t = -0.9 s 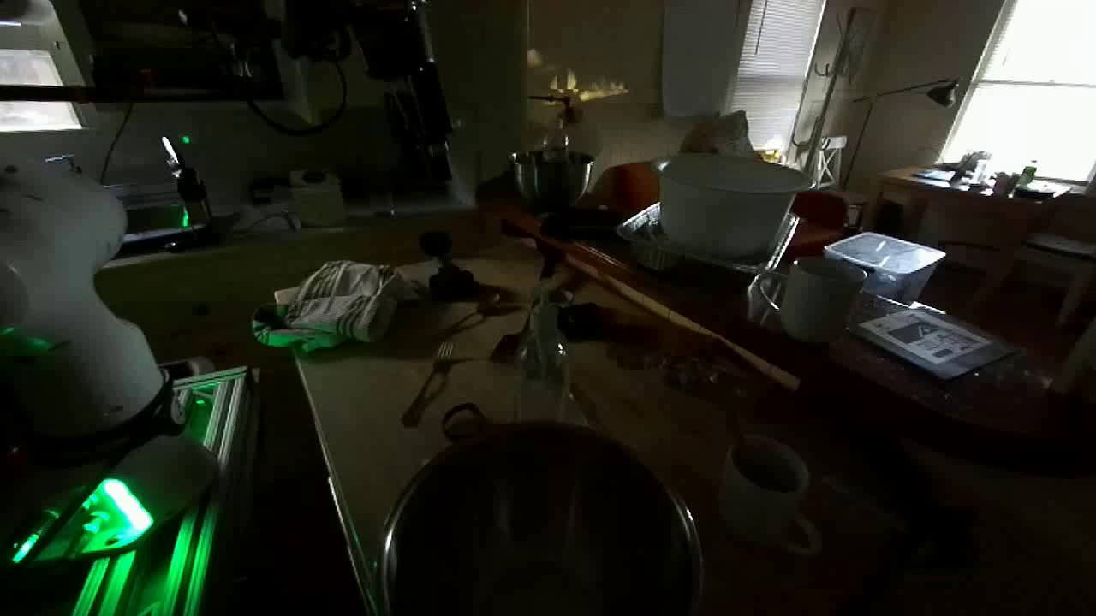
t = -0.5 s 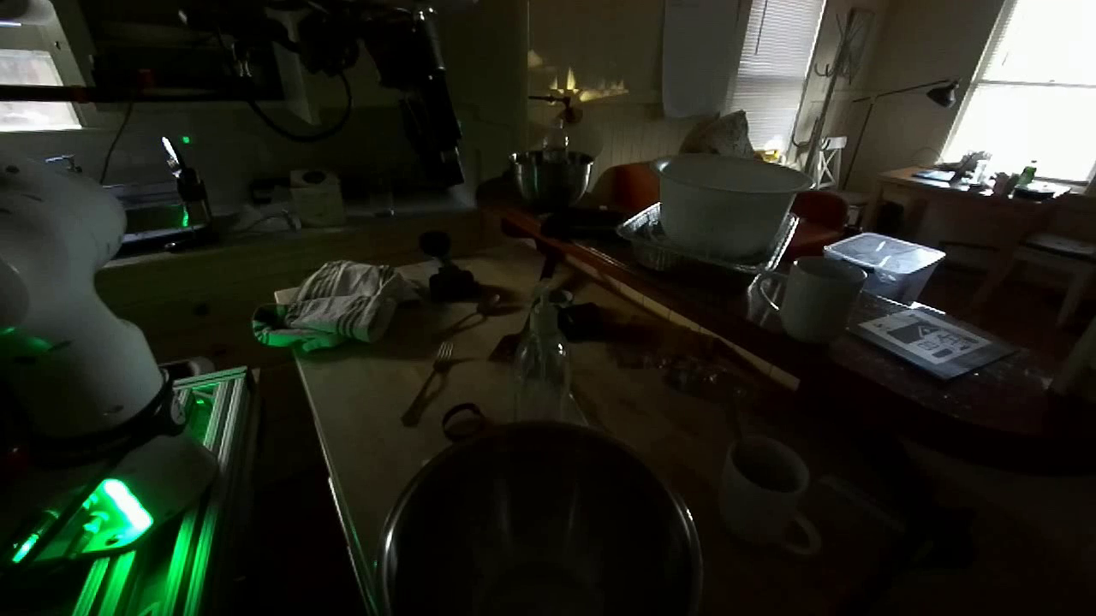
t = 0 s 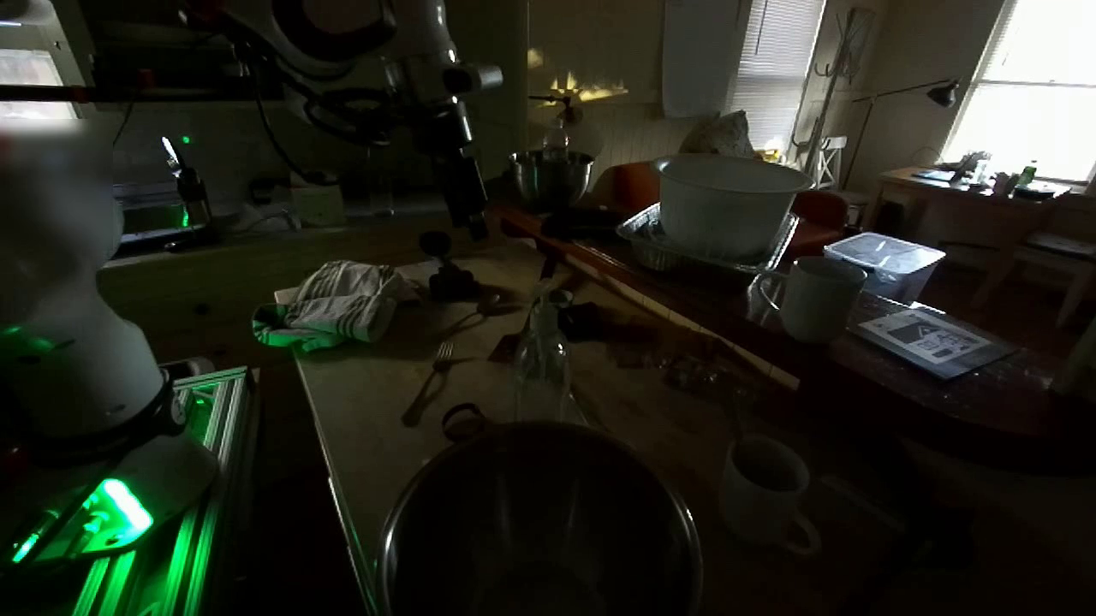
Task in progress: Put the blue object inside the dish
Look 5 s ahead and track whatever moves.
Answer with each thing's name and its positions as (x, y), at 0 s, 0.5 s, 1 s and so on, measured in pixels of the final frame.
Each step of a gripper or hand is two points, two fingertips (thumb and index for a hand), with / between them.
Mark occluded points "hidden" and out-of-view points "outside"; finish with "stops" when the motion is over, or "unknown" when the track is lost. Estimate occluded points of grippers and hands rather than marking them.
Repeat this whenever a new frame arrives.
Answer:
dark blue object: (582, 320) (582, 320) (582, 320) (582, 320) (582, 320) (582, 320) (582, 320) (582, 320) (579, 317) (572, 301) (562, 289)
black robot gripper: (481, 241)/(471, 231) (488, 257)/(479, 247) (511, 281)/(500, 268) (535, 305)/(523, 290) (563, 319)/(550, 301) (585, 329)/(572, 308) (583, 329)/(571, 309) (581, 327)/(572, 312) (578, 321)/(571, 310) (571, 304)/(564, 293) (557, 291)/(551, 281)
person's hand: outside outside outside outside outside outside outside (1012, 193)/(1014, 202) (987, 184)/(986, 192) (942, 153)/(941, 160) (927, 99)/(925, 104)

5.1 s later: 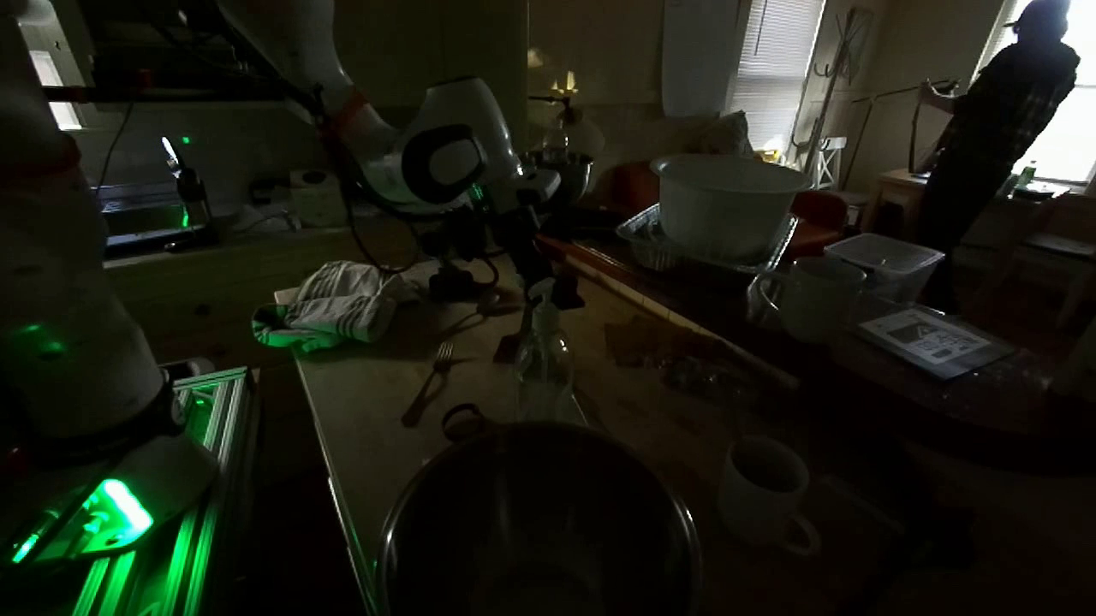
dark blue object: (560, 289) (550, 222) (564, 193) (577, 175) (587, 171) (596, 166) (593, 169) (601, 166) (615, 174) (617, 186) (598, 204)
black robot gripper: (553, 291)/(548, 281) (547, 223)/(543, 213) (560, 202)/(558, 189) (574, 188)/(572, 173) (585, 184)/(584, 169) (596, 180)/(596, 165) (593, 182)/(593, 167) (601, 179)/(601, 164) (615, 186)/(615, 171) (617, 196)/(617, 181) (601, 212)/(599, 198)

